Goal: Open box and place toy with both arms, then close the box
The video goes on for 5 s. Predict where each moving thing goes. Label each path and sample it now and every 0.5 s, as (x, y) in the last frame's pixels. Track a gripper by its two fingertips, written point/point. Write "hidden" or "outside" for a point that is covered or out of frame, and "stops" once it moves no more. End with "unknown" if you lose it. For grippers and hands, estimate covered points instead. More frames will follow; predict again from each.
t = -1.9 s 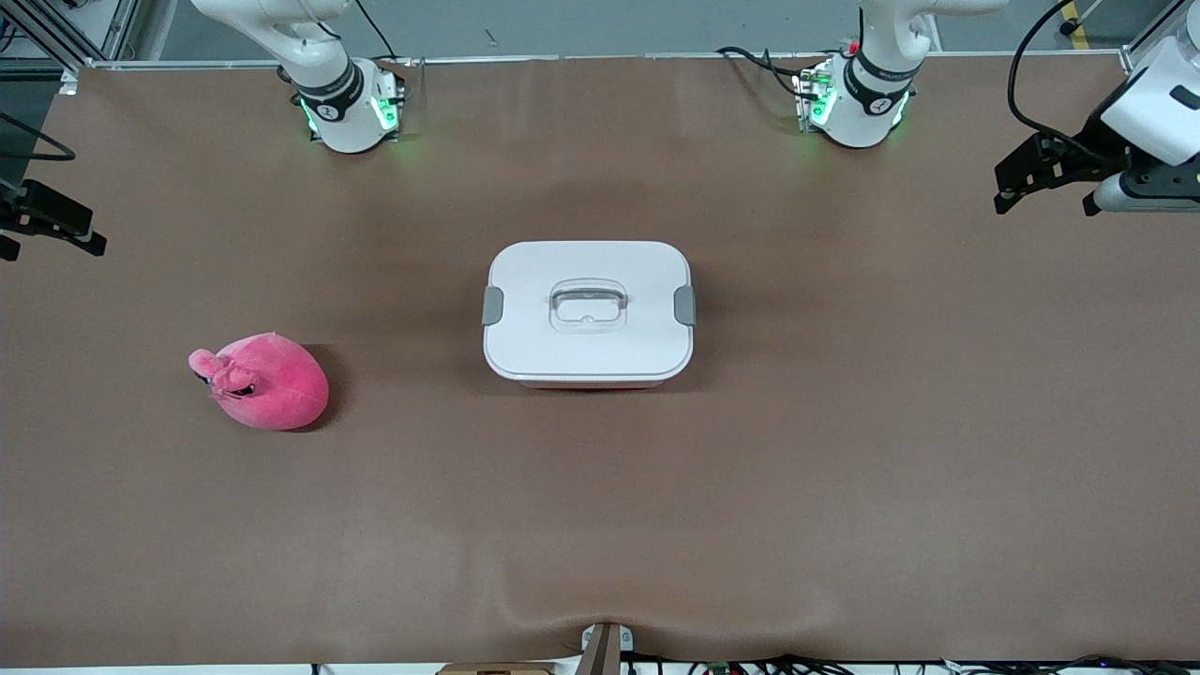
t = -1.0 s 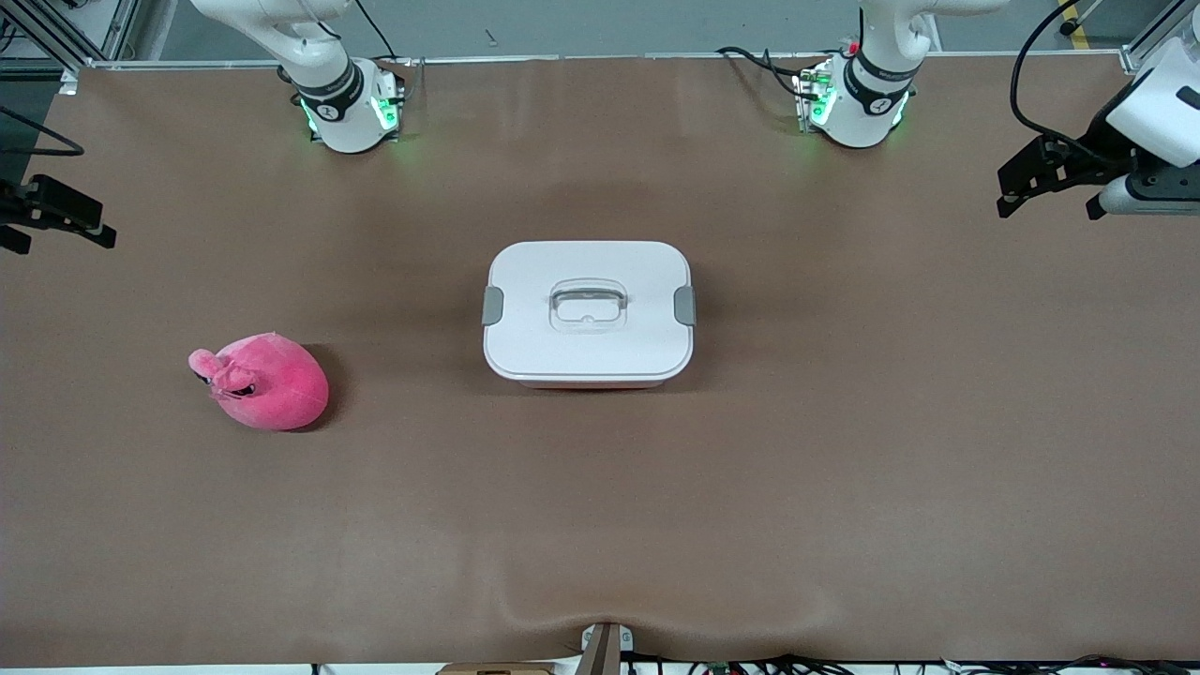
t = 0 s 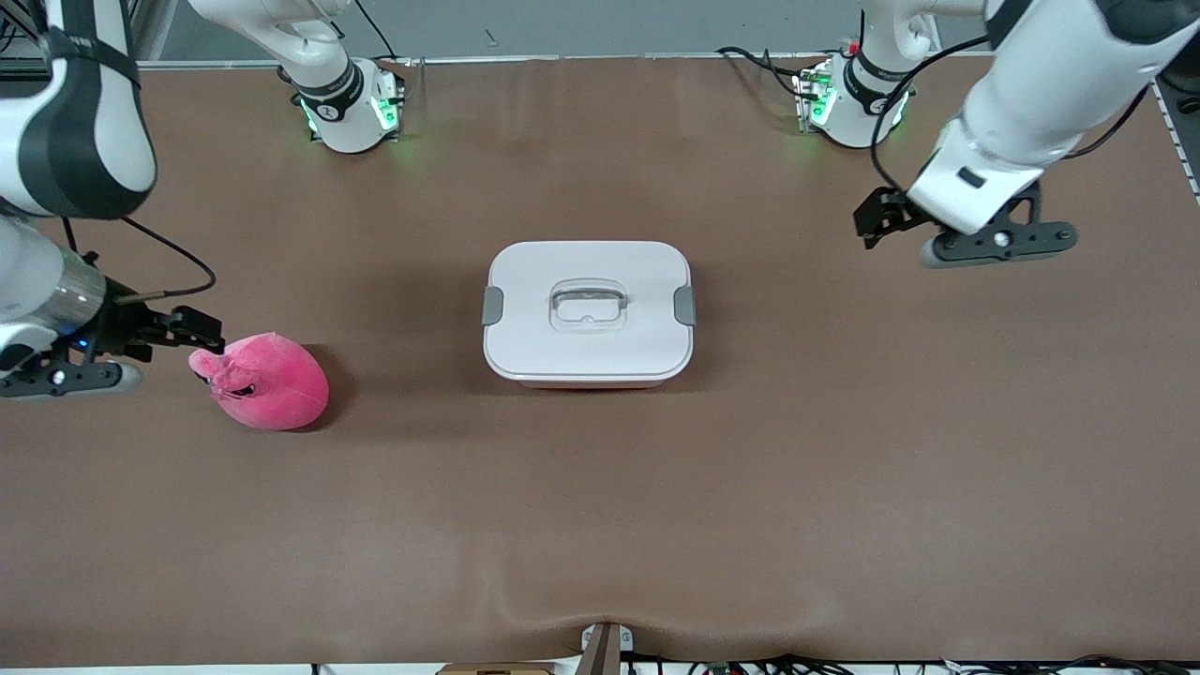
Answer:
robot's left gripper: (871, 242)/(945, 235) (779, 254)/(847, 237) (696, 271)/(749, 239) (643, 288)/(675, 243) (621, 297)/(634, 248) (602, 313)/(606, 266) (595, 321)/(593, 276) (586, 314)/(587, 270) (585, 315)/(586, 284) (586, 308)/(586, 296) (586, 305)/(586, 300)
robot's right gripper: (149, 353)/(217, 346) (182, 376)/(243, 373) (192, 369)/(248, 369) (205, 377)/(240, 377) (224, 374)/(226, 374) (216, 369)/(217, 369) (198, 364)/(199, 364) (203, 355)/(205, 354) (201, 354)/(203, 353) (193, 340)/(194, 340) (207, 324)/(209, 323)

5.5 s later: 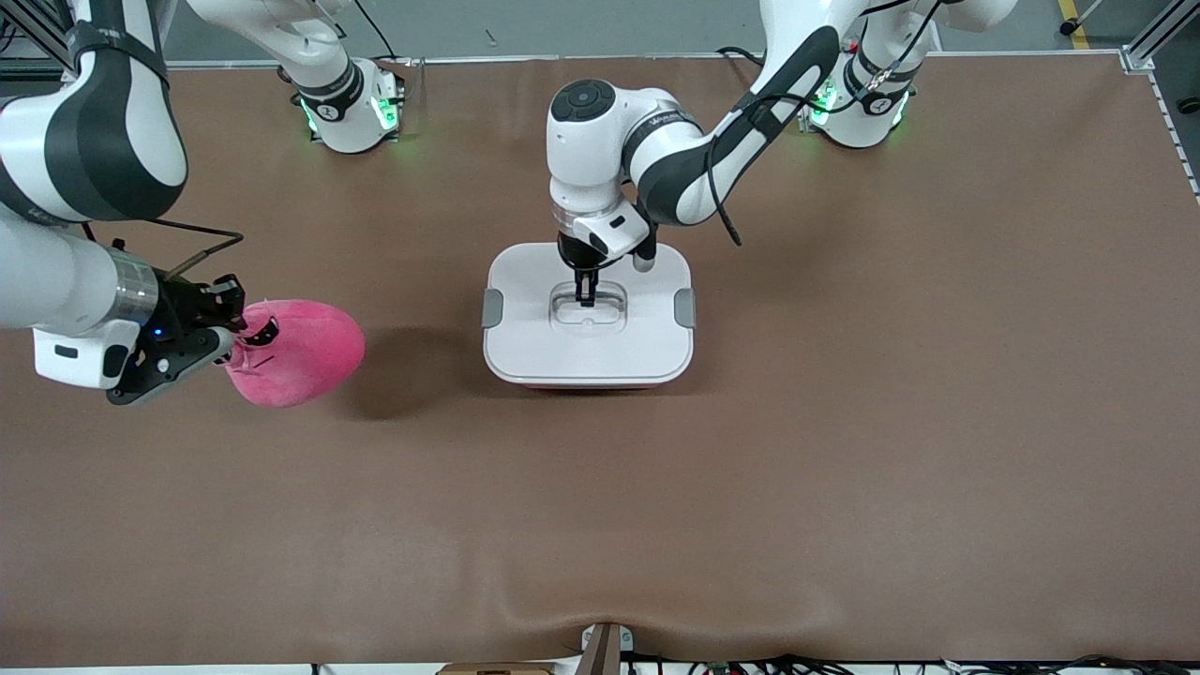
pink plush toy: (292, 352) (296, 351) (294, 354) (298, 353) (340, 337) (441, 305) (520, 272) (534, 308) stops
white box lid with handle: (589, 313) (588, 313) (586, 312) (586, 311) (610, 322) (667, 360) (748, 401) (817, 419) (819, 407) (793, 392) (778, 377)
robot's left gripper: (586, 304)/(586, 301) (586, 304)/(586, 300) (584, 303)/(584, 299) (581, 299)/(581, 295) (606, 309)/(606, 305) (666, 347)/(666, 343) (759, 395)/(759, 391) (820, 412)/(821, 408) (822, 403)/(823, 399) (795, 387)/(797, 383) (779, 372)/(781, 368)
robot's right gripper: (238, 323)/(240, 322) (236, 325)/(237, 324) (238, 325)/(240, 323) (244, 322)/(245, 321) (294, 300)/(295, 299) (410, 263)/(411, 261) (515, 224)/(515, 222) (528, 264)/(528, 263) (513, 280)/(512, 278) stops

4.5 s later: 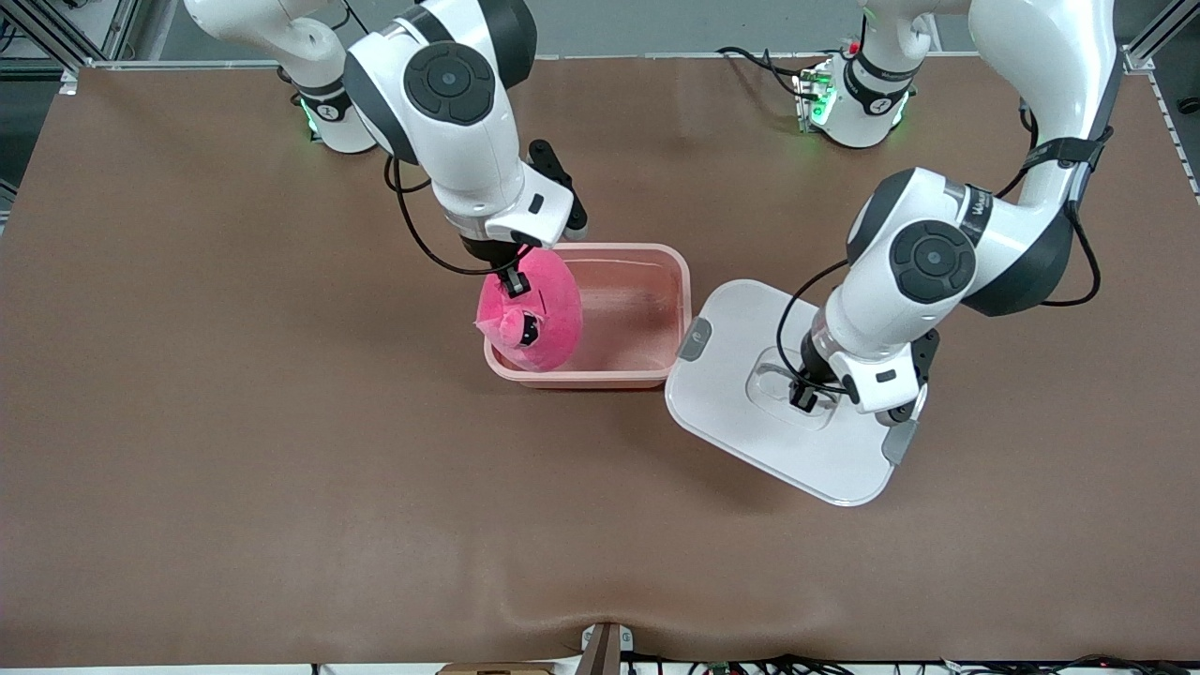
pink plush toy: (531, 309) (527, 309) (537, 312) (606, 318) stops
white box lid with handle: (793, 392) (778, 377) (784, 371) (784, 368) (782, 357) (781, 352) (778, 350) (777, 348) (778, 346) (769, 342) (731, 337)
robot's left gripper: (795, 387)/(797, 383) (779, 372)/(781, 368) (783, 368)/(785, 364) (783, 363)/(784, 359) (777, 353)/(779, 349) (779, 349)/(780, 345) (777, 348)/(779, 344) (773, 345)/(775, 341) (775, 343)/(777, 339) (776, 341)/(778, 337) (731, 334)/(733, 330)
robot's right gripper: (509, 282)/(508, 280) (508, 279)/(508, 278) (509, 280)/(506, 276) (505, 303)/(487, 262) (361, 358)/(358, 293) (234, 370)/(255, 302) (184, 345)/(241, 288) (68, 297)/(152, 268) (18, 268)/(95, 251) (18, 257)/(97, 250) (14, 253)/(94, 250)

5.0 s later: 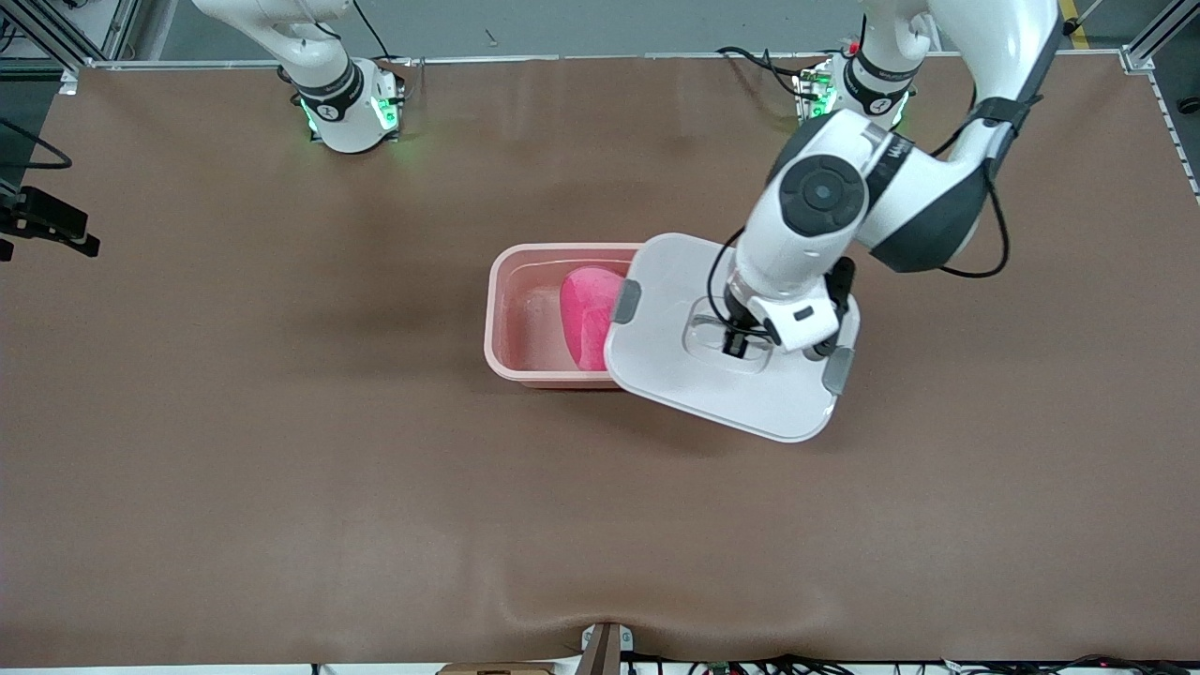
white box lid with handle: (733, 337) (655, 317) (619, 316) (593, 315) stops
robot's left gripper: (734, 334)/(735, 330) (657, 312)/(657, 307) (607, 305)/(607, 301) (590, 306)/(590, 302) stops

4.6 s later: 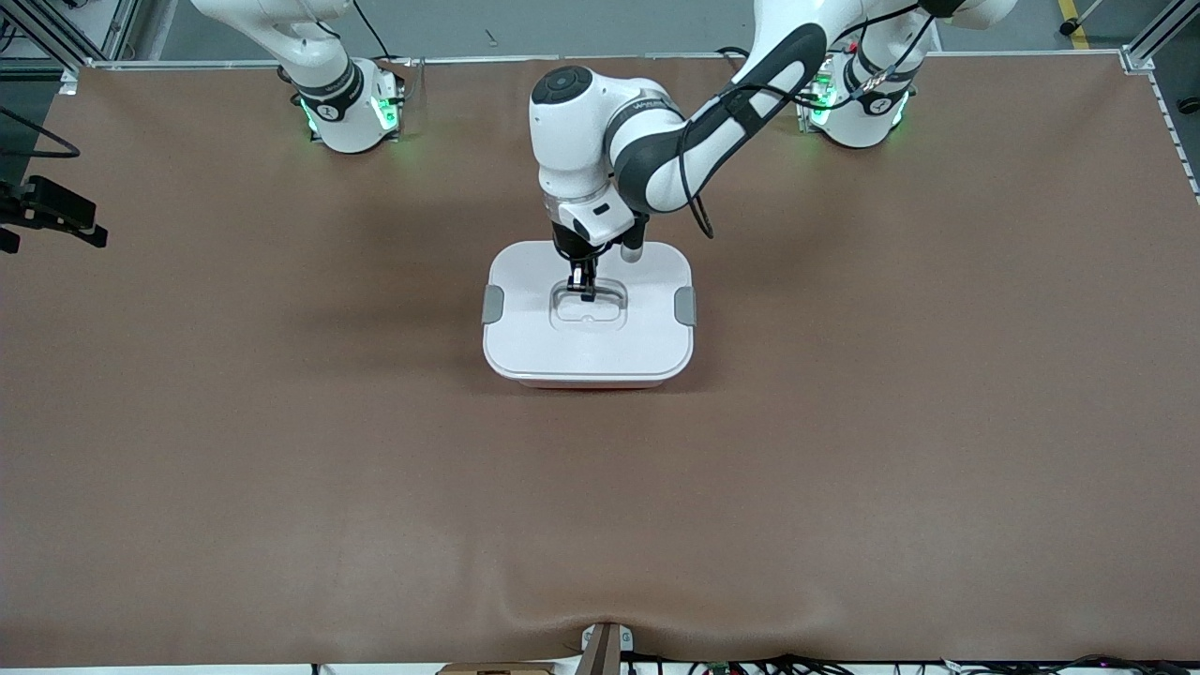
robot's left gripper: (587, 299)/(588, 296) (592, 303)/(594, 294) (594, 315)/(600, 275) (641, 319)/(649, 270) (744, 344)/(760, 286) (824, 369)/(846, 310) (859, 379)/(895, 326) (943, 366)/(1004, 334) (1000, 298)/(1085, 284) (1022, 226)/(1109, 222) (1004, 217)/(1087, 218)

